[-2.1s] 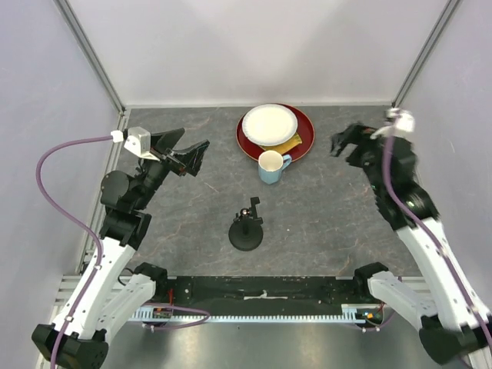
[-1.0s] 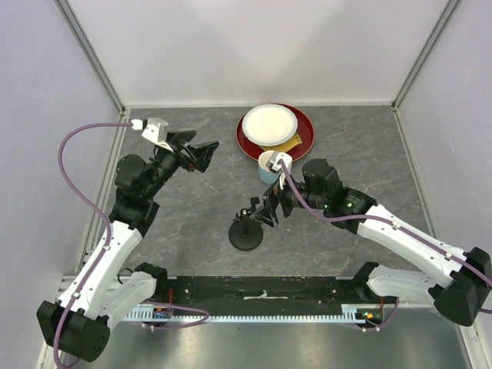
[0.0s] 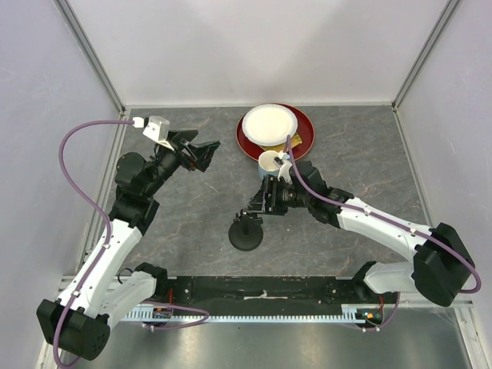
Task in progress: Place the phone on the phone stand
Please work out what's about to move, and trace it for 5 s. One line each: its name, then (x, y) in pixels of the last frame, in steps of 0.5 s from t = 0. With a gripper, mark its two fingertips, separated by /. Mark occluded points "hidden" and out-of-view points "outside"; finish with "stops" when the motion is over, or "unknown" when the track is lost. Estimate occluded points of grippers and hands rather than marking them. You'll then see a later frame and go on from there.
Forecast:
black phone stand: (246, 226) (248, 223) (265, 207) (265, 204) (265, 204) (265, 204) (265, 204) (265, 203) (262, 200) (257, 196) (255, 196)
robot's left gripper: (198, 131)/(218, 140) (199, 130)/(219, 140) (210, 132)/(226, 142) (221, 135)/(234, 146) (239, 143)/(249, 157) (248, 154)/(256, 170) (248, 155)/(257, 170) (248, 155)/(257, 170) (247, 153)/(257, 168) (246, 153)/(258, 165) (233, 181)/(246, 188)
robot's right gripper: (245, 209)/(255, 211) (252, 204)/(257, 208) (284, 186)/(287, 194) (274, 183)/(279, 193) (264, 191)/(278, 200) (286, 192)/(298, 187) (282, 189)/(291, 182) (281, 185)/(283, 182) (279, 184)/(279, 184) (282, 186)/(282, 186) (271, 191)/(274, 191)

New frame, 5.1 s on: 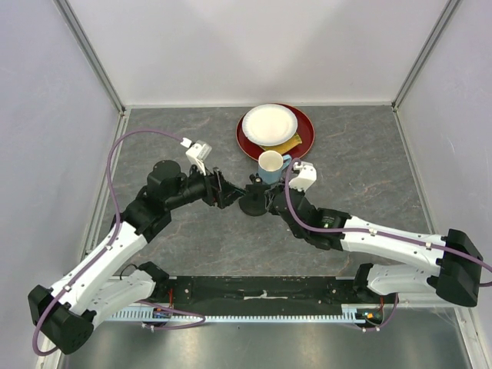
robot's left gripper: (232, 184)/(246, 191) (237, 201)/(250, 205) (241, 190)/(251, 193) (238, 188)/(240, 188) (204, 182)/(224, 186) (128, 208)/(141, 185) (104, 230)/(107, 206) (104, 219)/(104, 219) (111, 222)/(111, 222) (151, 201)/(151, 201) (128, 202)/(128, 202)
robot's right gripper: (267, 192)/(271, 193) (262, 204)/(282, 201) (286, 200)/(309, 197) (283, 204)/(308, 201) (283, 205)/(307, 202) (282, 207)/(306, 204) (281, 209)/(305, 206) (277, 215)/(301, 211) (276, 217)/(300, 213) stops

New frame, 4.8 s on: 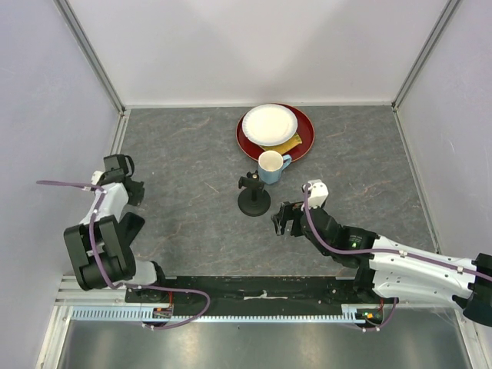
black phone: (125, 234) (125, 234) (125, 234) (127, 242) (128, 251) (128, 251) (128, 251) (128, 251) (128, 249) (128, 247) (133, 222)
robot's left gripper: (141, 198)/(141, 198) (123, 212)/(123, 212) (126, 216)/(126, 216) (132, 226)/(132, 226) (125, 242)/(126, 218) (116, 250)/(118, 224) (121, 262)/(124, 238) (125, 262)/(127, 239) (127, 261)/(128, 239) (130, 258)/(129, 239) (134, 251)/(133, 231)

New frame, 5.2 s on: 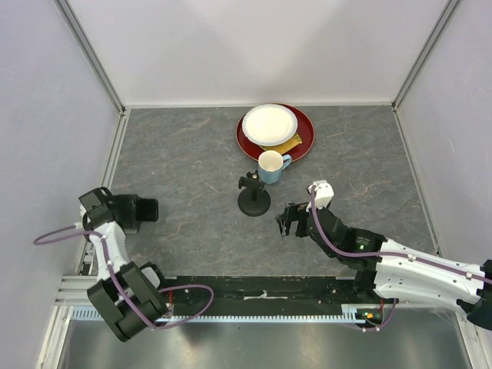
black phone: (135, 210) (184, 160) (222, 126) (235, 142) (248, 158) (250, 162) (253, 166) (259, 170) (287, 175) (312, 181) (294, 192)
robot's left gripper: (140, 220)/(138, 200) (184, 162)/(191, 151) (224, 128)/(233, 128) (231, 143)/(241, 154) (244, 161)/(255, 179) (245, 163)/(257, 180) (247, 166)/(259, 184) (250, 169)/(262, 188) (245, 164)/(254, 178) (236, 177)/(246, 185) (232, 175)/(244, 182)
robot's right gripper: (277, 216)/(302, 211) (273, 214)/(297, 210) (274, 211)/(297, 208) (274, 200)/(297, 198) (267, 142)/(293, 139) (245, 159)/(267, 152) (258, 159)/(270, 156) (261, 157)/(264, 157) (313, 165)/(315, 165) (315, 168)/(318, 168) (301, 176)/(303, 175)

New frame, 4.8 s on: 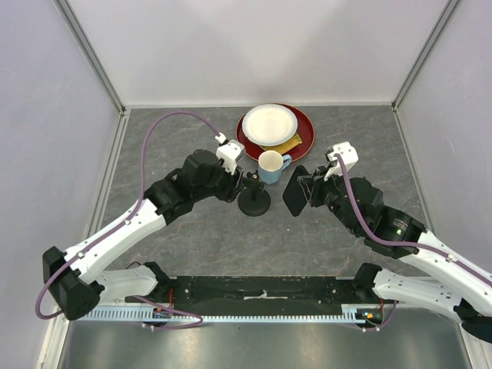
black phone: (297, 191) (289, 194) (280, 195) (275, 194) (280, 189) (262, 200) (249, 192) (246, 193) stops
black phone stand: (254, 195) (254, 195) (254, 195) (254, 195) (254, 195) (255, 196) (258, 200) (259, 201) (259, 201) (259, 203) (260, 206)
robot's left gripper: (233, 180)/(243, 187) (235, 176)/(246, 182) (238, 179)/(243, 182) (239, 179)/(243, 181) (241, 180)/(243, 181) (244, 181)/(244, 181) (247, 184)/(247, 184) (245, 186)/(245, 186) stops
robot's right gripper: (301, 176)/(304, 175) (293, 179)/(296, 178) (283, 181)/(285, 180) (275, 181)/(277, 180) (283, 175)/(286, 174) (254, 200)/(255, 198) (245, 187)/(246, 184) (241, 189)/(241, 186) (239, 189)/(239, 187) stops

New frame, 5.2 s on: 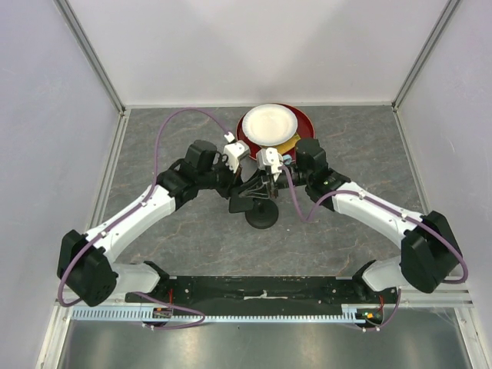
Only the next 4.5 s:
black phone: (245, 194) (246, 195) (240, 192) (233, 192) (229, 193) (227, 194) (244, 193) (249, 191) (254, 193) (256, 194)
black phone stand: (260, 208) (254, 207) (246, 210) (241, 214) (238, 214) (234, 214) (252, 208) (258, 208) (262, 208) (263, 208)
robot's left gripper: (245, 187)/(245, 187) (238, 182)/(238, 182) (229, 180)/(229, 180) (224, 182)/(224, 182) (220, 184)/(220, 184) (198, 173)/(205, 175) (192, 163)/(199, 165) (220, 172)/(228, 177) (231, 177)/(241, 187) (237, 180)/(247, 191)
robot's right gripper: (240, 192)/(240, 190) (250, 184)/(251, 182) (246, 180)/(249, 179) (240, 181)/(242, 180) (235, 182)/(238, 181) (233, 181)/(236, 181) (244, 179)/(251, 177) (257, 199)/(275, 189) (279, 197)/(300, 187) (315, 193)/(343, 194)

